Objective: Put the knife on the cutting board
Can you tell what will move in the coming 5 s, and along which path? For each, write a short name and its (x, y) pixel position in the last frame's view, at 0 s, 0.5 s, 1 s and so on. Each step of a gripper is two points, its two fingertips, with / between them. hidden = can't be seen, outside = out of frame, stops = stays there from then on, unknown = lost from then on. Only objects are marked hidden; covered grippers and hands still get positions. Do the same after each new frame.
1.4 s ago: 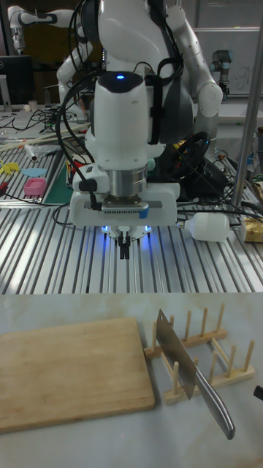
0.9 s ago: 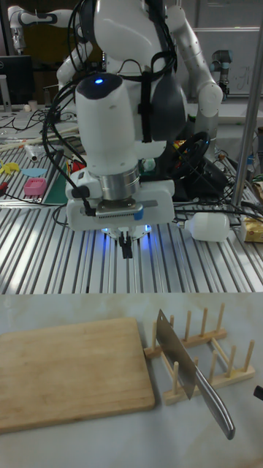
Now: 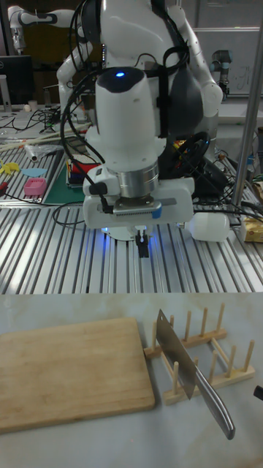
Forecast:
white gripper with black fingers: (141, 257)/(147, 257) (141, 259)/(153, 258) (141, 261)/(159, 260) (141, 263)/(165, 262) (141, 266)/(171, 264) (141, 268)/(178, 266) (141, 270)/(184, 268) (141, 271)/(189, 269) (149, 291)/(197, 288) (160, 318)/(206, 314) (165, 335)/(210, 329)

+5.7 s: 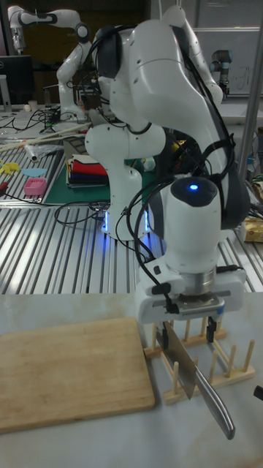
wooden peg rack: (200, 357) (200, 357) (200, 357) (200, 357) (200, 357) (200, 357) (200, 357) (200, 357) (200, 357) (205, 358) (208, 359)
white gripper with black fingers: (166, 348)/(210, 341) (165, 348)/(210, 342) (165, 346)/(210, 343) (165, 349)/(209, 345) (163, 357)/(207, 352) (161, 358)/(205, 351) (160, 358)/(202, 351) (164, 357)/(200, 351) (176, 355)/(188, 353) (179, 355)/(184, 354) (179, 352)/(184, 351)

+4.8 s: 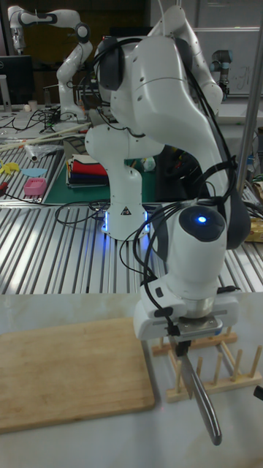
steel cleaver knife: (193, 377) (191, 371) (189, 364) (182, 354) (171, 354) (160, 356) (147, 366) (137, 377) (129, 387) (126, 388) (125, 389)
white gripper with black fingers: (179, 355)/(184, 355) (178, 348)/(183, 347) (177, 340)/(182, 339) (171, 331)/(177, 331) (160, 328)/(166, 328) (149, 328)/(155, 328) (136, 338)/(142, 338) (127, 349)/(133, 348) (120, 360)/(126, 359) (119, 363)/(124, 363) (118, 365)/(123, 364)

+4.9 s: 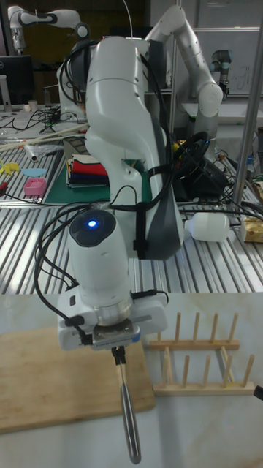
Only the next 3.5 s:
steel cleaver knife: (125, 388) (124, 391) (114, 395) (106, 396) stops
white gripper with black fingers: (118, 364)/(123, 364) (117, 368)/(123, 367) (107, 371)/(131, 366) (99, 372)/(140, 365) (98, 372)/(142, 364) (102, 368)/(147, 361) (105, 365)/(151, 359) (107, 364)/(153, 358)

